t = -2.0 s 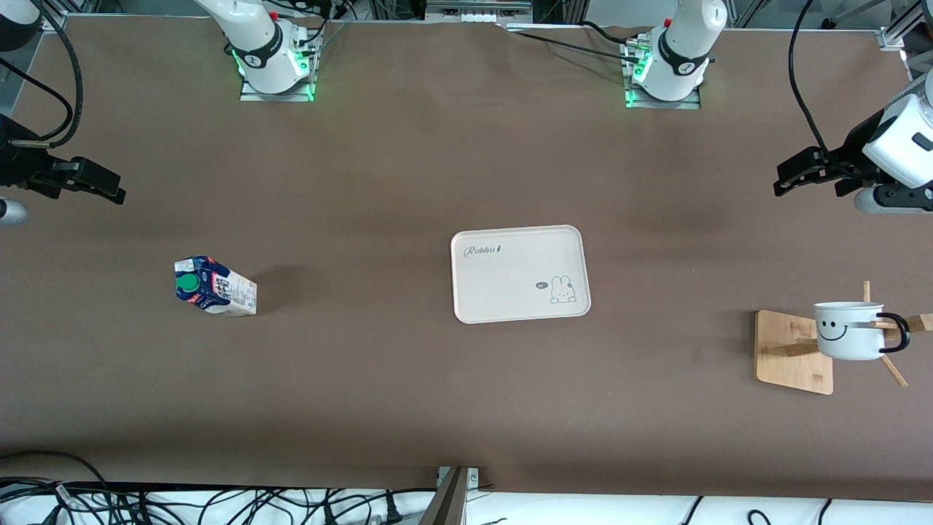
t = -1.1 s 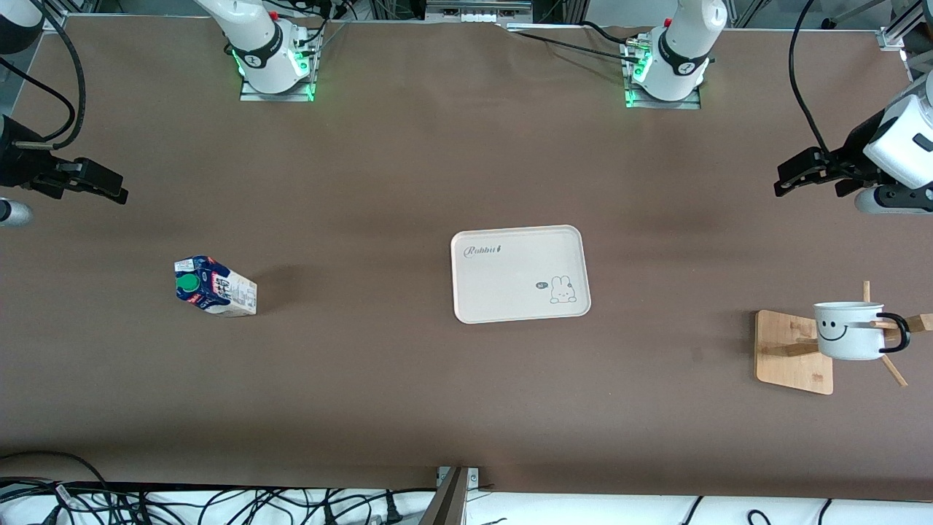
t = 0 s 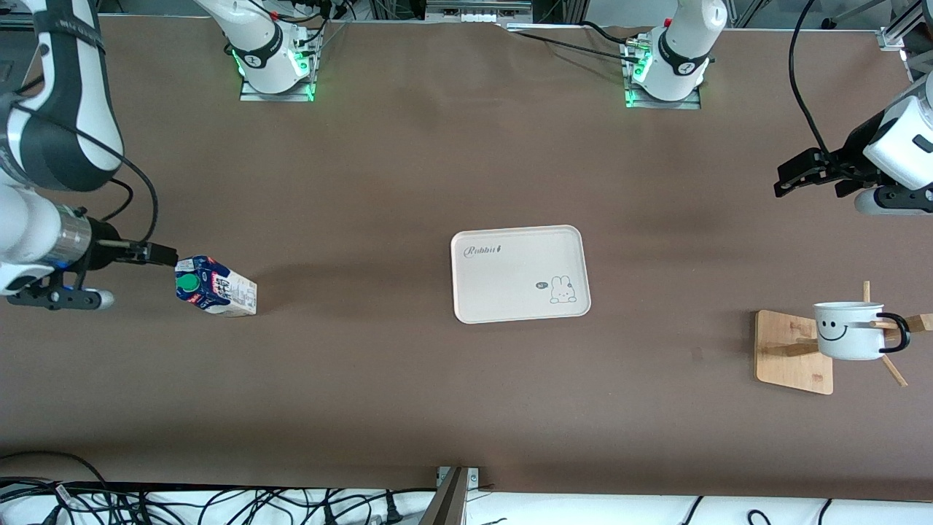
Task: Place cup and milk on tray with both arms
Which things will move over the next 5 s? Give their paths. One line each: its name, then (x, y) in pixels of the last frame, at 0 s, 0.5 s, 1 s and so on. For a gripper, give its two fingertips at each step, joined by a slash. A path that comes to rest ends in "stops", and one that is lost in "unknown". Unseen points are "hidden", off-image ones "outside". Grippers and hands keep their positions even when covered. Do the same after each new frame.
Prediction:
robot's right gripper: (123, 257)/(173, 261) (150, 278)/(196, 281) (158, 290)/(203, 289) (159, 290)/(203, 287) (154, 289)/(197, 285) (155, 289)/(198, 285) (165, 287)/(208, 284) (169, 283)/(211, 280) (172, 283)/(214, 279) (188, 282)/(204, 280) (188, 283)/(203, 281)

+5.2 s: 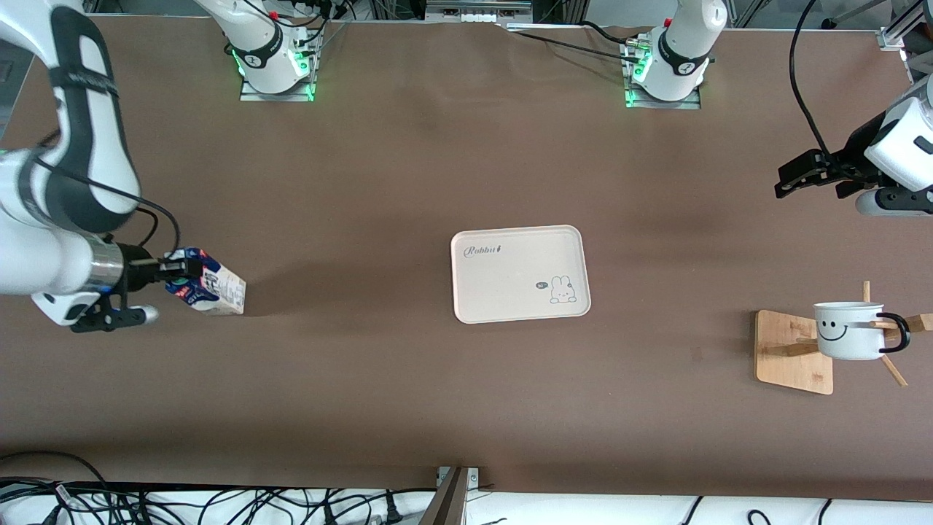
blue and white milk carton: (206, 283) (244, 263) (300, 248) (376, 243) (436, 245) (471, 250) (484, 252) stops
robot's left gripper: (779, 192)/(835, 193) (781, 193)/(837, 193) (783, 193)/(838, 193) (785, 196)/(841, 195) (787, 196)/(842, 195) (788, 197)/(843, 196) (788, 207)/(844, 205) (806, 251)/(858, 246) (796, 261)/(847, 256) (784, 277)/(832, 272) (776, 294)/(824, 290)
robot's right gripper: (183, 275)/(199, 273) (204, 253)/(221, 252) (284, 239)/(301, 238) (351, 221)/(369, 215) (436, 221)/(453, 217) (458, 229)/(475, 227) (479, 229)/(495, 226) (469, 243)/(485, 241) (475, 239)/(491, 237) (473, 241)/(489, 239) (464, 244)/(501, 240)

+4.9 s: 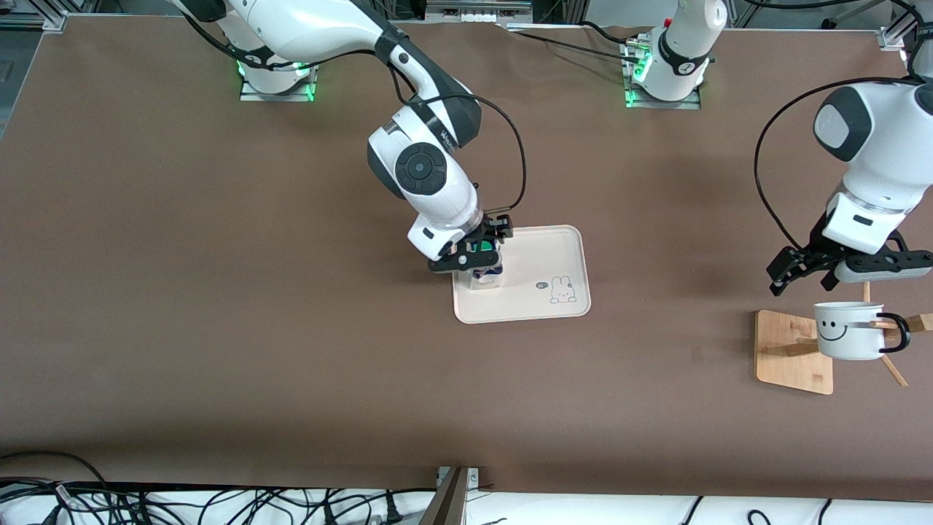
white smiley mug: (853, 330) (853, 330) (852, 330) (847, 333) (836, 343) (826, 353) (779, 355) (683, 333) (610, 304) (581, 279) (575, 272)
robot's left gripper: (776, 292)/(824, 288) (777, 306)/(827, 304) (778, 313)/(819, 312) (806, 318)/(813, 318) (810, 319)/(814, 319) (800, 326)/(805, 326) (754, 328)/(759, 328) (657, 296)/(661, 297) (599, 276)/(603, 277) (568, 251)/(571, 252) (557, 244)/(560, 246)
robot's right gripper: (466, 244)/(499, 240) (462, 244)/(504, 242) (423, 201)/(473, 204) (304, 212)/(359, 221) (193, 255)/(246, 267) (100, 254)/(158, 267) (47, 262)/(106, 275) (45, 267)/(108, 271) (32, 262)/(93, 266) (45, 235)/(101, 242) (53, 216)/(108, 225)

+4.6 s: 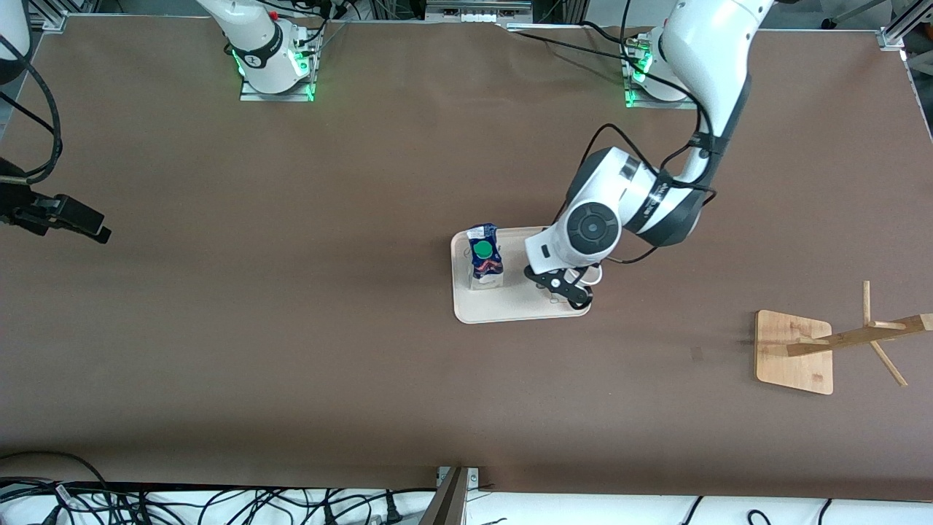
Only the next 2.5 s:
robot's left gripper: (564, 250)/(567, 251) (557, 242)/(560, 243) (560, 237)/(563, 239) (555, 238)/(564, 243) (544, 241)/(580, 256) (668, 257)/(717, 264)
robot's right gripper: (48, 230)/(104, 238) (52, 211)/(107, 221) (58, 208)/(118, 216) (49, 208)/(105, 219) stops

